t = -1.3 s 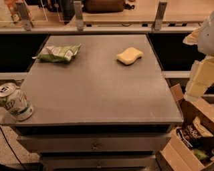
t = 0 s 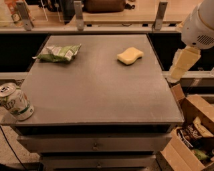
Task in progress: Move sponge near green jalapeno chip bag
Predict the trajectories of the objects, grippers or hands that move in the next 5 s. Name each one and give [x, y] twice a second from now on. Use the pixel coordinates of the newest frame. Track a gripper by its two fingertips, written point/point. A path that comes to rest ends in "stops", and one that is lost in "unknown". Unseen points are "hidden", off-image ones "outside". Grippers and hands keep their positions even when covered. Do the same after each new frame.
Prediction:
yellow sponge: [130, 56] [130, 56] [130, 56] [130, 56] [130, 56] [130, 56] [129, 56] [129, 56] [129, 56] [126, 54] [119, 49]
robot gripper: [172, 81]/[176, 29] [162, 70]/[168, 25] [156, 61]/[159, 23] [148, 57]/[152, 24] [141, 58]/[145, 27] [135, 62]/[140, 32] [132, 63]/[136, 38] [130, 63]/[132, 45] [129, 64]/[129, 49] [124, 60]/[126, 48] [117, 55]/[118, 43]

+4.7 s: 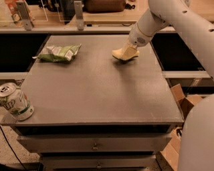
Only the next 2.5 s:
yellow sponge: [125, 53] [116, 47] [103, 45] [92, 46] [87, 47] [86, 55]
robot gripper: [123, 59]/[124, 47] [114, 53]/[114, 41] [101, 50]/[101, 39] [91, 51]/[90, 40] [86, 52]/[85, 41] [84, 56]/[81, 42]

